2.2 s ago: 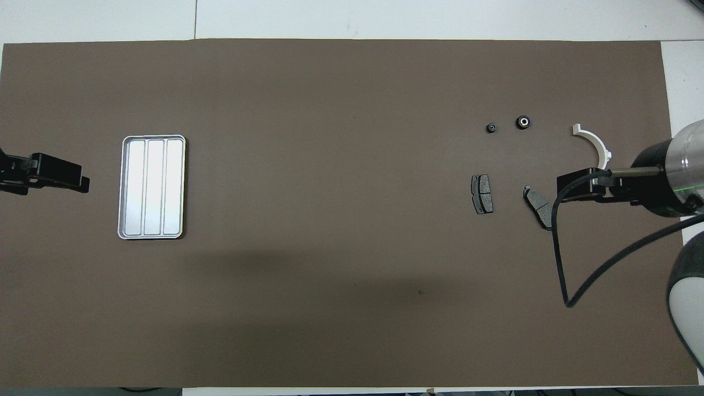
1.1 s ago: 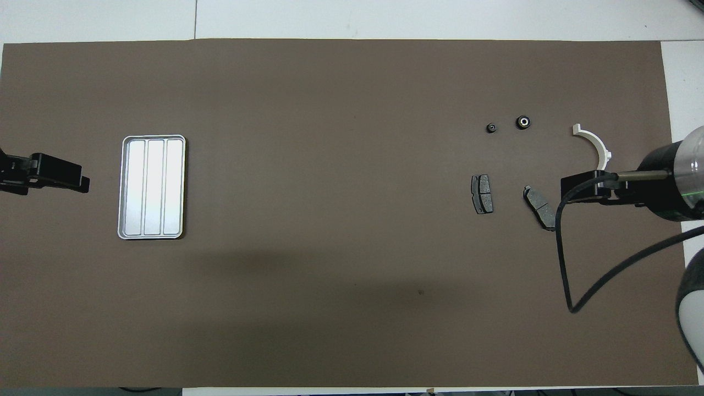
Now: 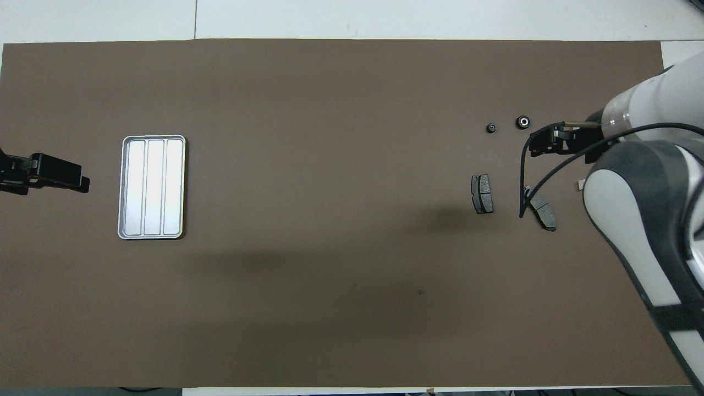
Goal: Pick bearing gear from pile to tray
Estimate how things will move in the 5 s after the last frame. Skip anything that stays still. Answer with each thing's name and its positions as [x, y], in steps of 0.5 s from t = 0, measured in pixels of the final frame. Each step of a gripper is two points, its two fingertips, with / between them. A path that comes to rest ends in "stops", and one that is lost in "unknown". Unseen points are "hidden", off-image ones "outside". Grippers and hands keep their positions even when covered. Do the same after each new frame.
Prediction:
robot's left gripper: [82, 185]/[24, 188] [82, 185]/[24, 188] [79, 184]/[21, 187] [71, 177]/[13, 183] [73, 177]/[14, 184] [73, 175]/[14, 183] [77, 176]/[18, 184] [83, 174]/[26, 182] [89, 175]/[34, 184] [95, 175]/[41, 183] [98, 178]/[44, 186]
robot's right gripper: [585, 157]/[535, 152] [539, 141]/[503, 134] [518, 137]/[484, 130] [512, 135]/[481, 128] [505, 131]/[487, 126] [500, 126]/[491, 123] [500, 136]/[489, 133] [401, 177]/[390, 170] [340, 200]/[332, 194] [332, 196]/[325, 190] [335, 197]/[325, 189]

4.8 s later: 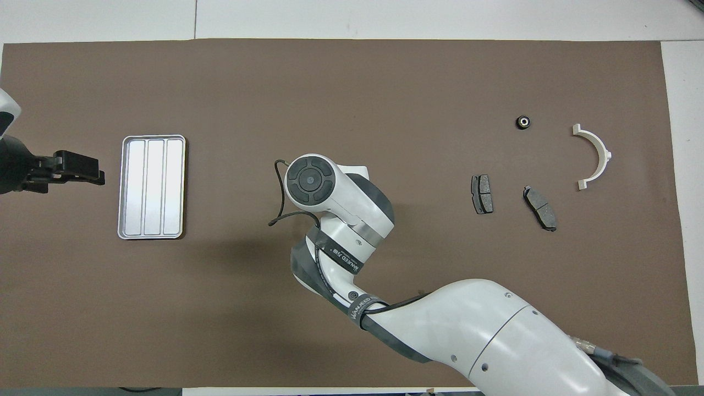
robot's left gripper: [98, 177]/[44, 186] [105, 176]/[51, 186] [259, 179]/[211, 191] [324, 184]/[286, 195] [347, 185]/[311, 198] [344, 193]/[309, 206] [338, 194]/[313, 204] [325, 193]/[317, 196] [190, 154]/[179, 156] [119, 188]/[110, 189] [137, 205]/[127, 205]
robot's right gripper: [332, 196]/[325, 190] [367, 187]/[343, 163] [501, 128]/[458, 112] [555, 121]/[516, 113] [550, 122]/[512, 115] [544, 122]/[508, 115] [532, 120]/[517, 117] [532, 124]/[519, 120] [522, 135]/[505, 131] [366, 177]/[352, 167] [334, 188]/[323, 179]

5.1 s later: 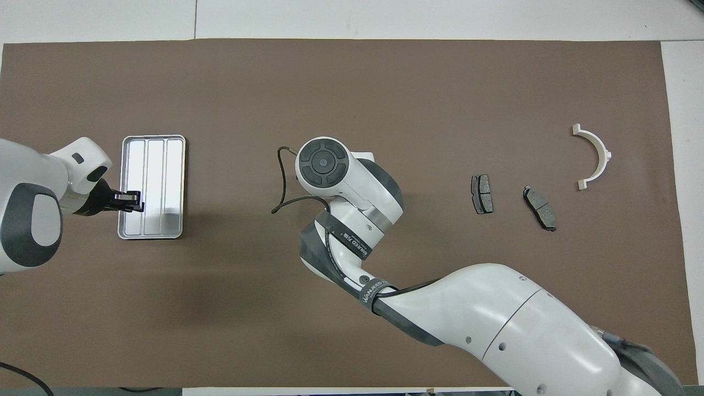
robot's left gripper: [138, 205]/[129, 206] [146, 208]/[136, 209] [153, 210]/[144, 210] [175, 207]/[150, 209] [294, 188]/[252, 201] [335, 186]/[302, 198] [335, 181]/[304, 193] [335, 181]/[309, 191] [317, 175]/[304, 180] [183, 136]/[167, 140] [127, 151]/[112, 153]
robot's right gripper: [335, 187]/[324, 178] [338, 188]/[326, 179] [387, 160]/[356, 133] [496, 123]/[453, 105] [516, 122]/[471, 110] [589, 128]/[536, 128] [642, 180]/[577, 181] [624, 187]/[562, 187] [619, 187]/[559, 186] [621, 184]/[561, 183] [628, 183]/[567, 182]

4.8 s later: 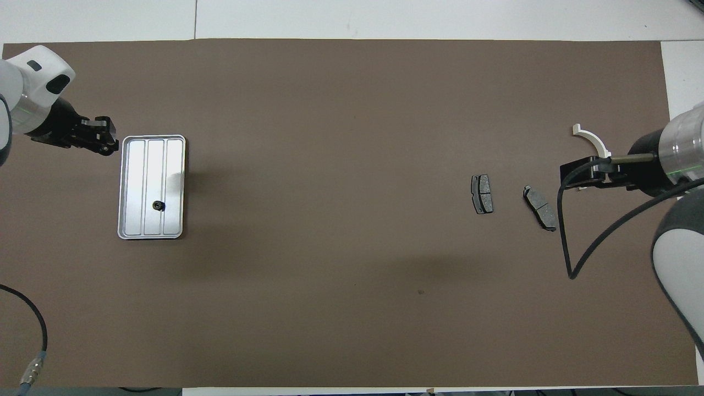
larger black bearing gear: hidden [147, 168] [155, 176] [157, 179] stops
robot's left gripper: [113, 144]/[97, 146] [147, 165]/[133, 166] [154, 172]/[140, 173] [159, 176]/[146, 177] [164, 177]/[149, 178] [130, 140]/[86, 146] [46, 144]/outside [60, 173]/outside [66, 175]/[4, 184] [66, 181]/[4, 186] [66, 183]/[4, 188]
robot's right gripper: [627, 183]/[566, 182] [630, 183]/[568, 182] [634, 183]/[571, 182] [634, 183]/[571, 182] [634, 183]/[571, 182] [634, 183]/[571, 182] [636, 183]/[573, 182] [643, 183]/[579, 181] stops

